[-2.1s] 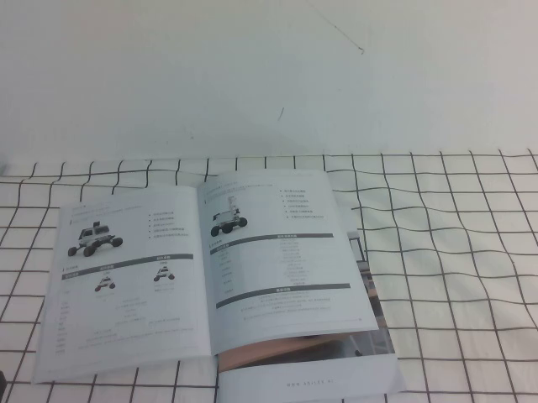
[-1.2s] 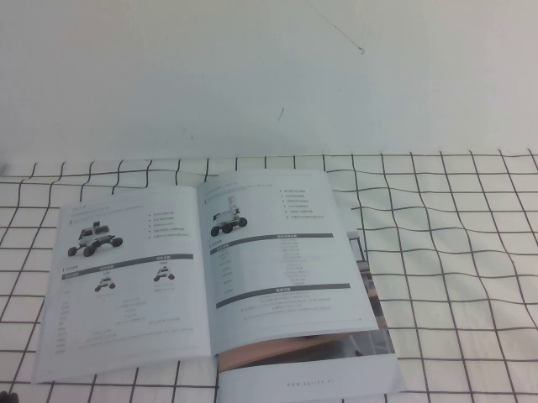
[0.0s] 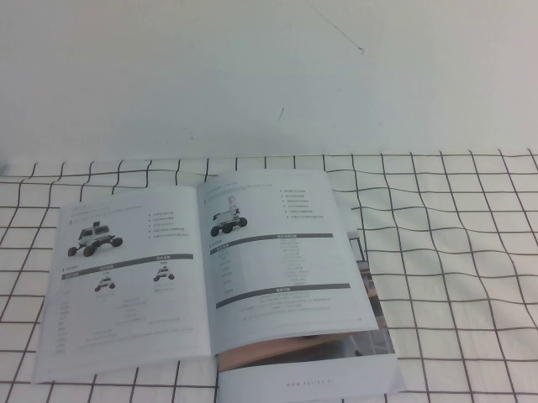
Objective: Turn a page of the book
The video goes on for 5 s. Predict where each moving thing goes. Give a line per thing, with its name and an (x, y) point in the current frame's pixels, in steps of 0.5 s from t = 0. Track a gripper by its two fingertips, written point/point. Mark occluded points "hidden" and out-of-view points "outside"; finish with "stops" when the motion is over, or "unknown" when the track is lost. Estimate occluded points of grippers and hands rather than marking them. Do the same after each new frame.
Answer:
robot's left gripper: outside (24, 297)/(24, 297) (105, 269)/(105, 269) (130, 269)/(130, 269) (140, 237)/(141, 237) (109, 189)/(109, 189) (135, 246)/(135, 246) (144, 291)/(144, 291) (144, 296)/(144, 296) (161, 277)/(161, 277) (171, 311)/(171, 311)
robot's right gripper: outside outside outside (480, 258)/(480, 258) (363, 316)/(363, 316) (360, 288)/(360, 288) (315, 259)/(330, 246) (321, 239)/(347, 230) (328, 270)/(353, 262) (328, 273)/(352, 265) (319, 275)/(343, 268)

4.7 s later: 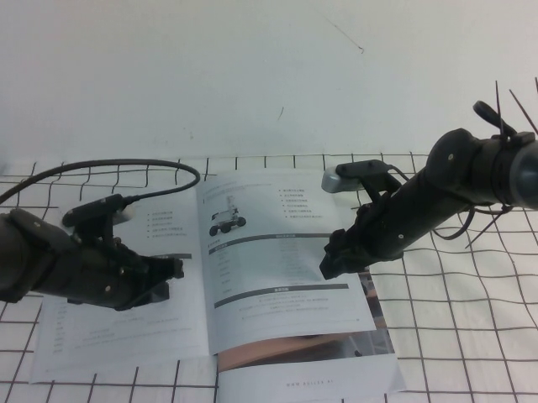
printed booklet page: (279, 259) (271, 251) (275, 254) (277, 254) (273, 249) (279, 252) (279, 252) (268, 243) (251, 229) (240, 218) (230, 219)
robot's left gripper: (162, 291)/(162, 291) (171, 310)/(171, 310) (172, 310)/(172, 310) (172, 309)/(172, 309) (173, 309)/(173, 309) (174, 308)/(174, 308) (174, 308)/(174, 308) (174, 308)/(174, 308) (174, 308)/(174, 308) (173, 300)/(174, 300) (163, 237)/(163, 237)
robot's right gripper: (325, 273)/(350, 266) (302, 271)/(325, 266) (284, 255)/(305, 251) (329, 271)/(353, 266) (298, 261)/(320, 260) (280, 241)/(298, 243) (329, 256)/(352, 250) (306, 260)/(328, 260) (269, 226)/(286, 230) (242, 188)/(252, 199) (213, 192)/(223, 202)

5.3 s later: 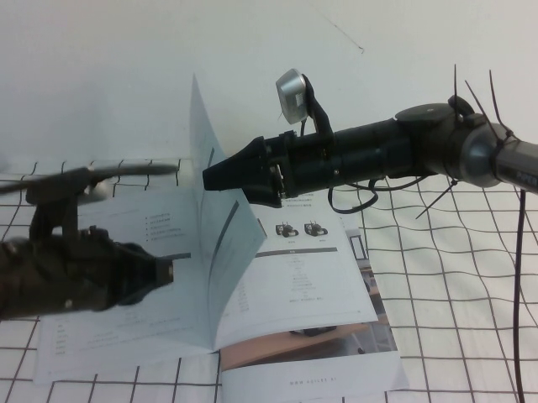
printed booklet page: (224, 222) (224, 222) (214, 220) (203, 217) (174, 217) (146, 246) (124, 269) (125, 273) stops
robot's left gripper: (174, 277)/(174, 277) (253, 308)/(253, 308) (253, 298)/(253, 298) (223, 290)/(223, 290) (210, 301)/(210, 301) (182, 302)/(182, 302) (226, 305)/(226, 305) (179, 262)/(179, 262) (189, 263)/(189, 262) (179, 279)/(179, 279) (149, 176)/(149, 176)
robot's right gripper: (210, 181)/(219, 193) (210, 181)/(219, 193) (199, 188)/(208, 200) (199, 183)/(208, 192) (225, 181)/(236, 173) (284, 261)/(284, 261) (284, 276)/(284, 276) (288, 276)/(288, 276) (321, 258)/(321, 258) (328, 272)/(328, 272) (390, 100)/(390, 100)

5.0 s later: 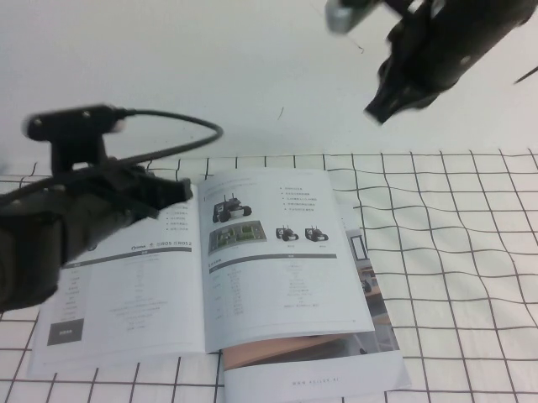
robot's left gripper: (149, 176)/(149, 176) (76, 127)/(76, 127) (86, 186)/(87, 187) (66, 184)/(66, 184) (66, 184)/(66, 184) (27, 289)/(27, 289) outside outside outside stops
robot's right gripper: (390, 100)/(390, 100) outside outside outside outside stops

